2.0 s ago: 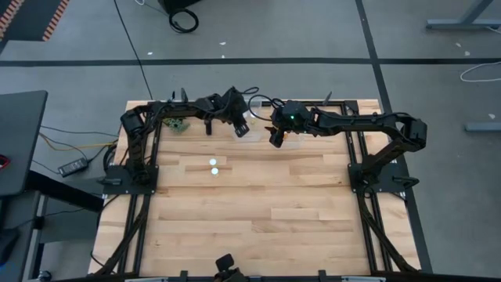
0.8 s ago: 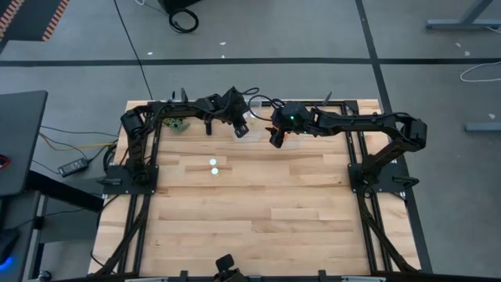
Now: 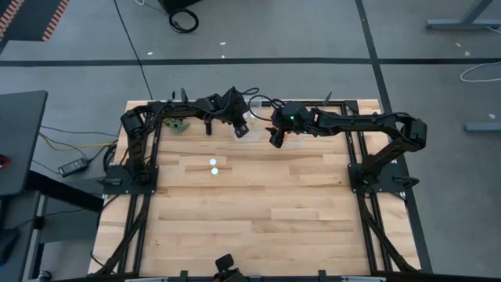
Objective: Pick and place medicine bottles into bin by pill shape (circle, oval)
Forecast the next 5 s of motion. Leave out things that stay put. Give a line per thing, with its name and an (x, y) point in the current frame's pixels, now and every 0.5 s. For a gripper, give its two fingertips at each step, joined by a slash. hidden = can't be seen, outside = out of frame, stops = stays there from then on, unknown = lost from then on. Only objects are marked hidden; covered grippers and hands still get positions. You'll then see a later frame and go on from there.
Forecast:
small orange bottle with white cap: (247, 117) (247, 117) (247, 117) (249, 117) (251, 117) (252, 118) (253, 119) (253, 119) stops
robot's left gripper: (242, 119)/(244, 123) (242, 120)/(244, 124) (242, 120)/(244, 123) (242, 120)/(244, 123) (242, 120)/(244, 124) (242, 119)/(243, 124) (244, 119)/(245, 124) (248, 119)/(248, 124) (248, 119)/(249, 124) (248, 119)/(249, 124) (253, 120)/(253, 125)
robot's right gripper: (266, 128)/(271, 118) (266, 128)/(271, 118) (266, 128)/(271, 118) (266, 128)/(271, 118) (265, 130)/(269, 120) (257, 127)/(260, 117) (250, 125)/(252, 115) stops

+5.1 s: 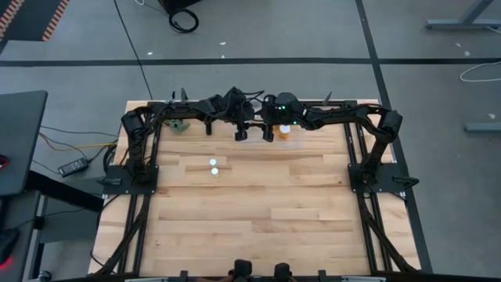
small orange bottle with white cap: (258, 120) (258, 120) (258, 120) (258, 120) (257, 119) (256, 118) (255, 117) (253, 116) (251, 116) (249, 116) (246, 117)
robot's left gripper: (253, 121)/(253, 126) (254, 121)/(254, 126) (254, 121)/(254, 126) (254, 120)/(254, 127) (249, 115)/(250, 125) (241, 113)/(242, 123) (230, 119)/(233, 128) (225, 131)/(228, 141) (218, 137)/(220, 146) (211, 141)/(213, 150) (210, 144)/(212, 153)
robot's right gripper: (252, 124)/(254, 114) (253, 124)/(254, 116) (253, 123)/(254, 117) (253, 123)/(254, 117) (253, 123)/(254, 117) (253, 123)/(254, 117) (251, 118)/(252, 112) (249, 116)/(251, 110) (248, 120)/(250, 114) (245, 113)/(247, 108) (242, 119)/(244, 113)

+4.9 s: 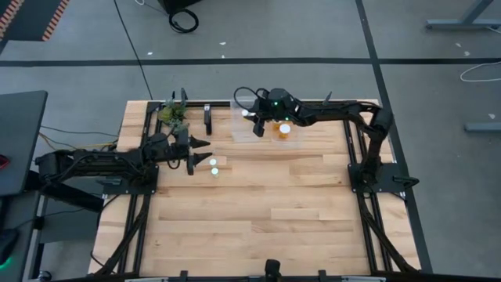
small orange bottle with white cap: (247, 115) (241, 123) (240, 125) (239, 126) (239, 126) (239, 126) (239, 126) (239, 126) hidden (239, 126) hidden
robot's left gripper: (210, 144)/(212, 153) (210, 144)/(212, 153) (210, 145)/(212, 155) (210, 145)/(212, 154) (210, 145)/(212, 154) (209, 145)/(212, 154) (209, 145)/(212, 154) (209, 148)/(212, 157) (210, 153)/(211, 162) (208, 154)/(210, 162) (199, 154)/(202, 159)
robot's right gripper: (244, 117)/(246, 111) (239, 125)/(241, 119) (238, 127)/(240, 122) (241, 130)/(243, 124) (242, 128)/(244, 121) (243, 120)/(246, 112) (239, 127)/(241, 118) (236, 136)/(237, 127) (233, 150)/(233, 138) (229, 159)/(228, 147) (228, 158)/(227, 145)

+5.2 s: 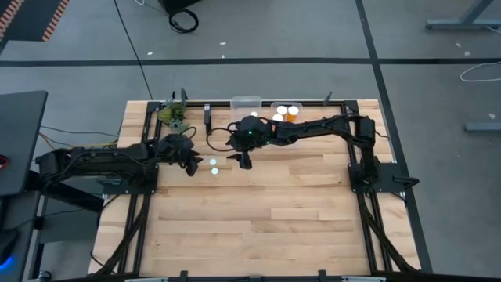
small clear bottle with white cap: (213, 164) (217, 167) (221, 170) (225, 173) stops
robot's left gripper: (199, 154)/(202, 159) (203, 159)/(206, 164) (211, 158)/(214, 163) stops
robot's right gripper: (227, 158)/(226, 145) (227, 158)/(226, 145) (227, 158)/(226, 145) (230, 159)/(229, 146) (228, 164)/(229, 151) (222, 172)/(223, 160) (222, 173)/(225, 160) (222, 172)/(226, 160) (221, 177)/(224, 165) stops

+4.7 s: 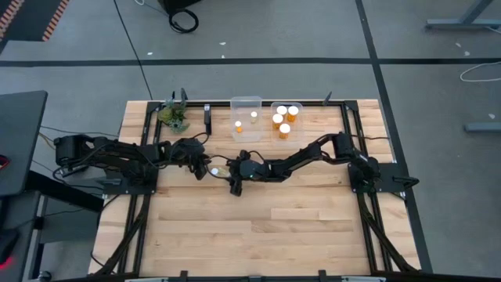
robot's right gripper: (223, 177)/(226, 165) (223, 179)/(227, 167) (224, 177)/(227, 169) (225, 176)/(227, 170) (228, 172)/(230, 166) (229, 171)/(231, 165) (230, 169)/(232, 162) (230, 169)/(232, 163) (230, 169)/(231, 163) (232, 159)/(233, 153) (236, 151)/(237, 145)

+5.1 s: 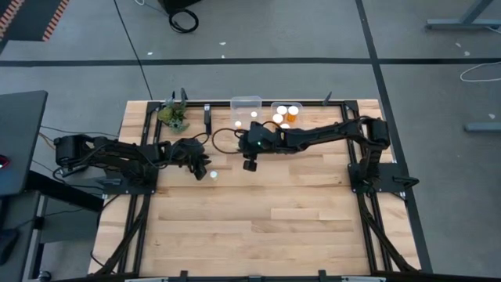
robot's left gripper: (209, 158)/(211, 161) (209, 158)/(211, 161) (217, 148)/(219, 152) (226, 142)/(227, 147) (233, 142)/(235, 147) (233, 143)/(235, 147) (231, 144)/(233, 148) (228, 146)/(230, 151) (227, 152)/(228, 156) (224, 152)/(225, 155) (221, 150)/(221, 152)
robot's right gripper: (237, 150)/(239, 143) (242, 136)/(244, 129) (243, 149)/(244, 142) (242, 150)/(243, 144) (243, 154)/(244, 148) (242, 153)/(243, 146) (242, 152)/(243, 145) (244, 141)/(245, 135) (249, 125)/(251, 119) (250, 118)/(252, 112) (251, 108)/(253, 102)

